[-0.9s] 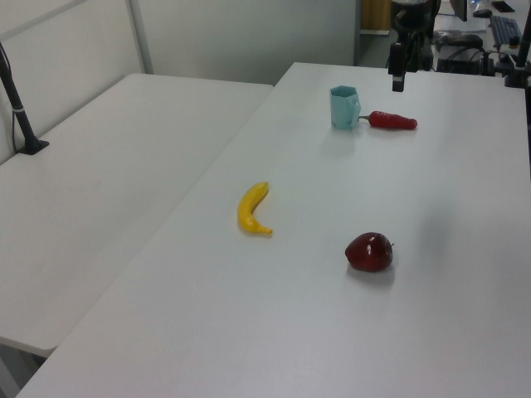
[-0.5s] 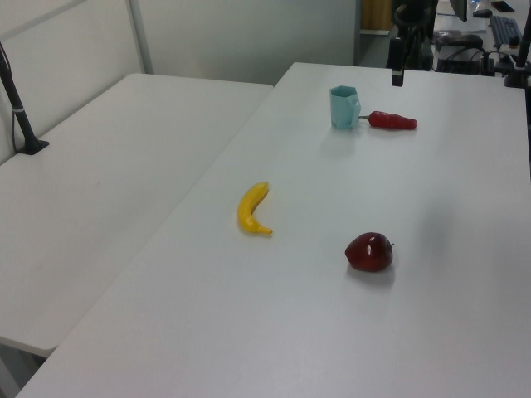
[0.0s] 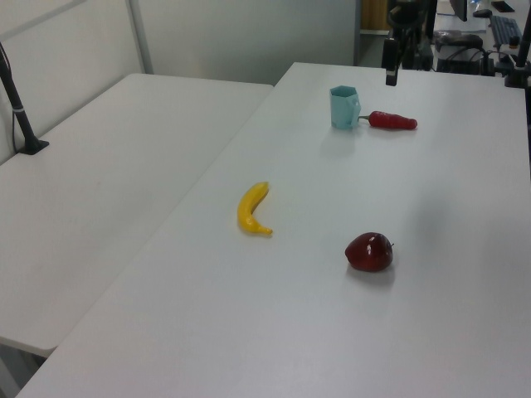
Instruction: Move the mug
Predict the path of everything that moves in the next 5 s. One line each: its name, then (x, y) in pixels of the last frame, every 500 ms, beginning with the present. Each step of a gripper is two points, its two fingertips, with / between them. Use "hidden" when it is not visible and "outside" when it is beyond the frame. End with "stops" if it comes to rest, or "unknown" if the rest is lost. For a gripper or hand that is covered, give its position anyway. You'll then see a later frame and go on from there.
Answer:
teal hexagonal mug: (345, 107) (345, 107) (345, 107) (345, 107) (345, 107) (343, 106) (340, 103) (339, 118) (349, 150) (357, 165) (364, 168)
gripper: (407, 68)/(391, 85) (392, 75)/(371, 88) (382, 87)/(358, 98) (374, 98)/(351, 105) (365, 113)/(348, 119) (358, 115)/(352, 117) (357, 112)/(351, 114) (355, 122)/(350, 125) (372, 156)/(368, 161) (379, 170)/(376, 176) (391, 171)/(386, 181)

